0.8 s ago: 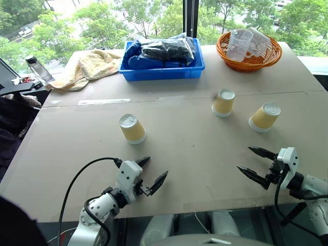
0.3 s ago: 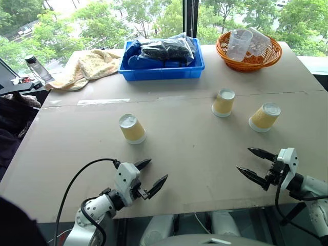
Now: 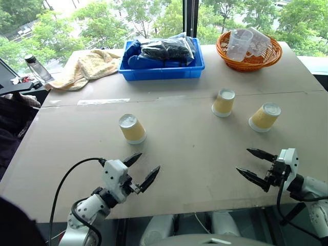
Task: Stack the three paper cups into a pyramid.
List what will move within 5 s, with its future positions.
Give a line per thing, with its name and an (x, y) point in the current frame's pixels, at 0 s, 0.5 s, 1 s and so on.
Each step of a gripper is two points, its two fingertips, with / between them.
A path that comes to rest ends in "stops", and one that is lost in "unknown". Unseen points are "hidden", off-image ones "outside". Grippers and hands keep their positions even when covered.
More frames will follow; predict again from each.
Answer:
yellow paper cup: (133, 129) (132, 129) (132, 129) (153, 137) (170, 145) (170, 146) stops
yellow paper cup: (264, 117) (264, 117) (264, 117) (264, 117) (264, 117) (263, 115) (261, 113) (261, 112) (261, 111) (251, 115) (228, 130)
left gripper: (142, 153)/(160, 166) (112, 120)/(135, 128) (122, 117)/(143, 126) (147, 125)/(163, 135) (166, 127)/(178, 142) (168, 117)/(176, 138) (169, 107)/(174, 133) (165, 99)/(172, 124) (161, 94)/(170, 117) (158, 98)/(167, 120) (155, 100)/(164, 123)
right gripper: (246, 149)/(236, 168) (236, 123)/(226, 148) (227, 114)/(217, 141) (234, 128)/(225, 153) (245, 132)/(233, 152) (262, 121)/(245, 133) (279, 110)/(257, 114) (277, 106)/(255, 108) (273, 103)/(254, 104) (261, 105)/(245, 108) (235, 117)/(221, 129)

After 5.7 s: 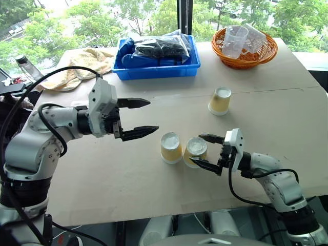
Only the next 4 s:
yellow paper cup: (220, 101) (218, 101) (216, 96) (213, 96) (202, 105) (189, 117) (175, 129) (178, 129) (181, 130)
left gripper: (151, 103)/(159, 127) (151, 99)/(159, 124) (148, 96)/(158, 119) (142, 92)/(155, 113) (142, 95)/(153, 117) (144, 100)/(152, 122) (145, 104)/(151, 128) (145, 107)/(150, 131) (146, 110)/(149, 135)
right gripper: (198, 135)/(189, 157) (231, 99)/(216, 116) (233, 86)/(214, 93) (221, 83)/(206, 90) (208, 90)/(195, 101) (194, 99)/(182, 115) (179, 109)/(170, 129) (182, 110)/(173, 130) (184, 111)/(175, 131)

